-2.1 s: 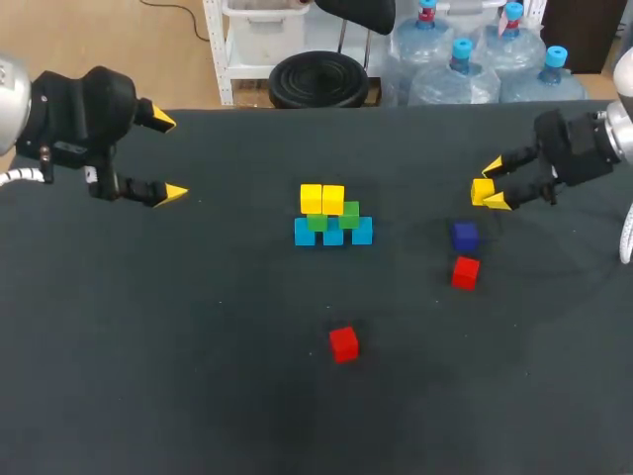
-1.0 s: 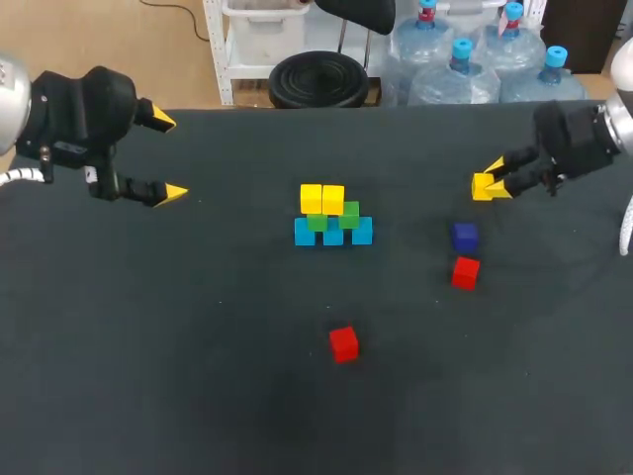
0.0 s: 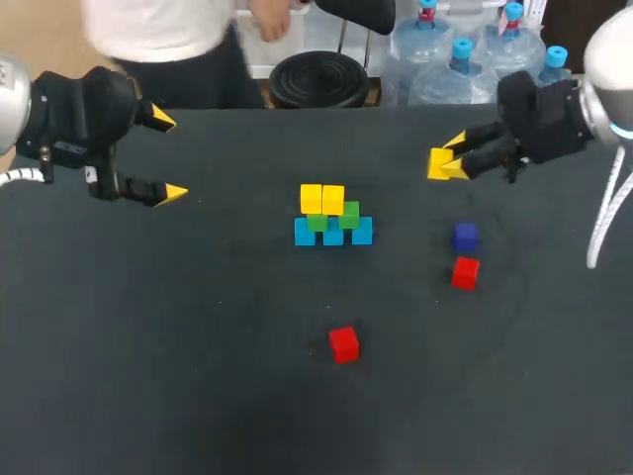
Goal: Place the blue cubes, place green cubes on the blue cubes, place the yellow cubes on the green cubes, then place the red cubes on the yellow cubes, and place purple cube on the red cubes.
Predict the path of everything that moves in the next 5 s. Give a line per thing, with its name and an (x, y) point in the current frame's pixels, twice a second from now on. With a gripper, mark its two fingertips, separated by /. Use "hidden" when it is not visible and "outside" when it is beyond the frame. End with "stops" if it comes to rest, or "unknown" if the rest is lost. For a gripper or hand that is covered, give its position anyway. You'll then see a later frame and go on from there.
yellow cube: (440, 164) (416, 175) (391, 186) (370, 195) (363, 195) (358, 195) (356, 195) stops
robot's right gripper: (445, 169)/(447, 154) (416, 183)/(419, 167) (394, 194)/(395, 178) (375, 200)/(376, 185) (367, 199)/(368, 184) (362, 200)/(363, 185) stops

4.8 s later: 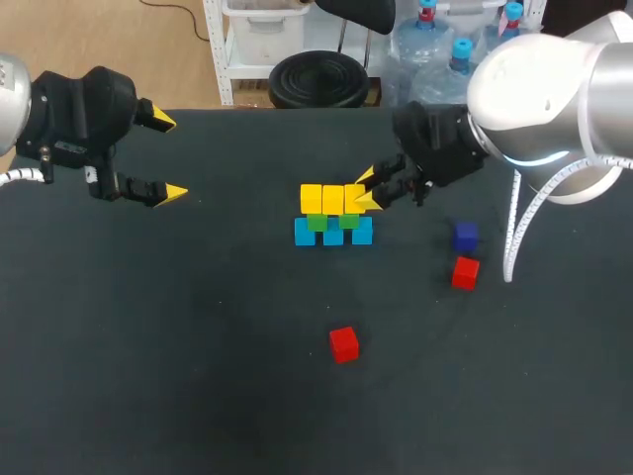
robot's right gripper: (360, 203)/(360, 189) (360, 203)/(361, 189) (359, 204)/(360, 190) (359, 204)/(360, 190) (359, 212)/(362, 178) (377, 193)/(382, 152) (427, 191)/(431, 147) (461, 212)/(471, 166) (485, 261)/(498, 211) (488, 293)/(498, 243) (470, 297)/(481, 251)

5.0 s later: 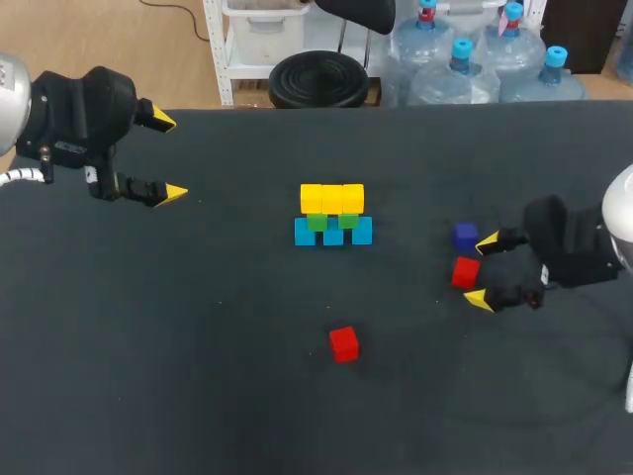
red cube: (466, 273) (466, 273) (465, 272) (464, 271) (457, 241) (429, 191) (387, 168) (360, 171) (350, 178) (346, 181) (346, 182)
robot's right gripper: (470, 297)/(481, 251) (466, 292)/(476, 256) (463, 282)/(469, 263) (464, 277)/(469, 261) (457, 257)/(457, 240) (435, 191)/(431, 174) (381, 172)/(379, 157) (360, 178)/(359, 164) (349, 186)/(348, 172) stops

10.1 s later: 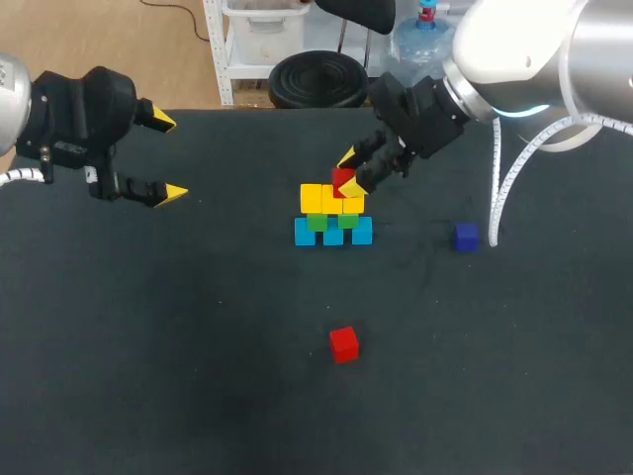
robot's left gripper: (170, 128)/(180, 190) (170, 128)/(180, 190) (170, 128)/(180, 190) (170, 128)/(180, 190) (176, 132)/(183, 196) (201, 178)/(178, 245) (238, 205)/(191, 261) (292, 229)/(237, 275) (345, 272)/(286, 310) (358, 300)/(296, 330) (371, 316)/(309, 340)
robot's right gripper: (344, 192)/(343, 173) (363, 180)/(362, 142) (444, 167)/(445, 126) (499, 171)/(504, 128) (507, 176)/(507, 132) stops

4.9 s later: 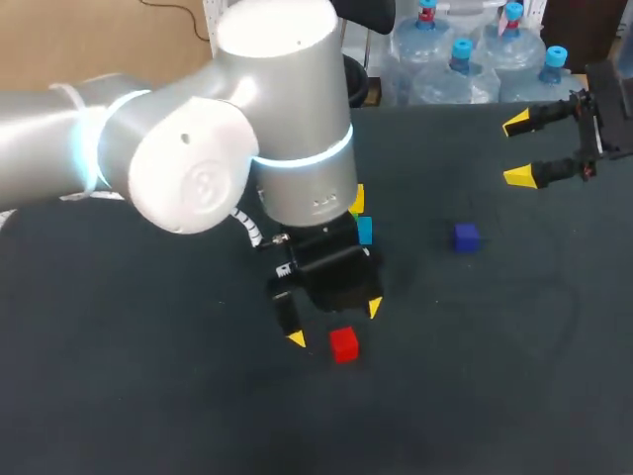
red cube: (344, 344) (344, 344) (344, 344) (344, 344) (344, 344) (346, 339) (337, 307) (304, 248) (266, 192) (274, 181) (284, 174)
robot's left gripper: (369, 312)/(307, 338) (375, 321)/(314, 343) (367, 323)/(320, 340) (363, 330)/(322, 344) (356, 330)/(324, 341) (355, 331)/(335, 338) (345, 295)/(328, 307) (310, 225)/(299, 242) (253, 178)/(251, 196) (260, 165)/(259, 181) (276, 162)/(274, 177)

